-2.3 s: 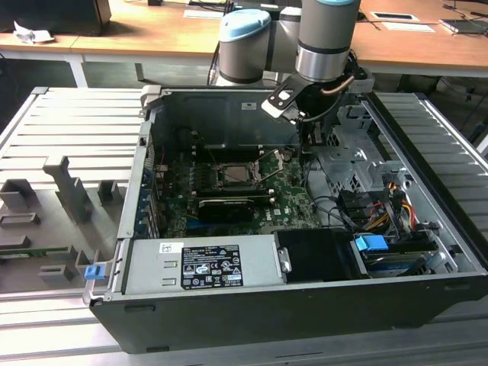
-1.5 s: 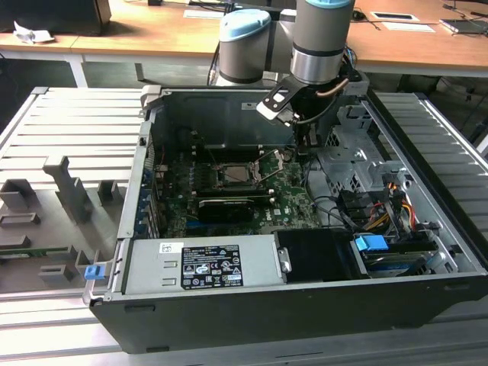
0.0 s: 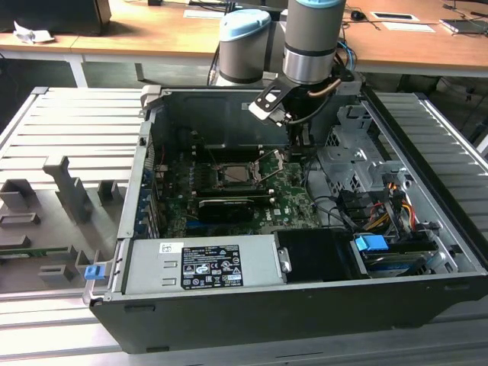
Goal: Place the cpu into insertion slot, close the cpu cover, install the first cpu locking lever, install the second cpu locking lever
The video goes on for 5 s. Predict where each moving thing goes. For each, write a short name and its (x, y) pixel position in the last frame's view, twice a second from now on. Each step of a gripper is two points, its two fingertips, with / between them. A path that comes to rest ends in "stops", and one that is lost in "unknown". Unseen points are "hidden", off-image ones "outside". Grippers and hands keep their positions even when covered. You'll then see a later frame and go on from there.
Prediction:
gripper: (294, 163)/(294, 163) (293, 163)/(293, 163) (293, 163)/(293, 163) (292, 163)/(292, 163) (291, 163)/(291, 163) (290, 163)/(290, 163) (289, 163)/(289, 163) (288, 162)/(288, 162) (282, 162)/(282, 162) (278, 162)/(278, 162) (277, 161)/(277, 161)

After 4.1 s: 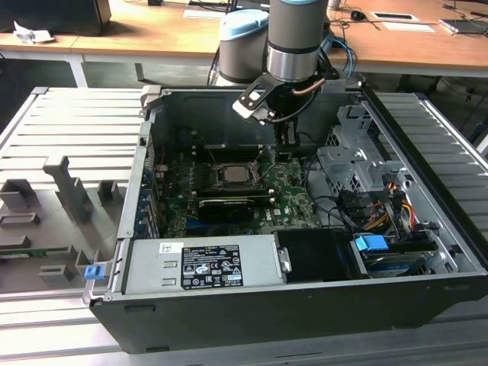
metal CPU socket cover: (265, 163) (263, 163) (262, 162) (261, 162) (260, 161) (258, 161) (256, 160) (252, 163) (247, 166) (243, 170) (238, 173)
thin metal locking lever: (210, 154) (210, 154) (210, 154) (210, 154) (210, 154) (210, 154) (210, 154) (213, 155) (218, 156) (223, 158) (227, 159)
gripper: (282, 162)/(282, 162) (278, 162)/(278, 162) (277, 161)/(277, 161) (275, 161)/(275, 161) (273, 161)/(273, 161) (271, 162)/(271, 162) (266, 164)/(266, 164) (261, 165)/(261, 164) (258, 166)/(258, 166) (255, 167)/(254, 167) (243, 167)/(243, 167)

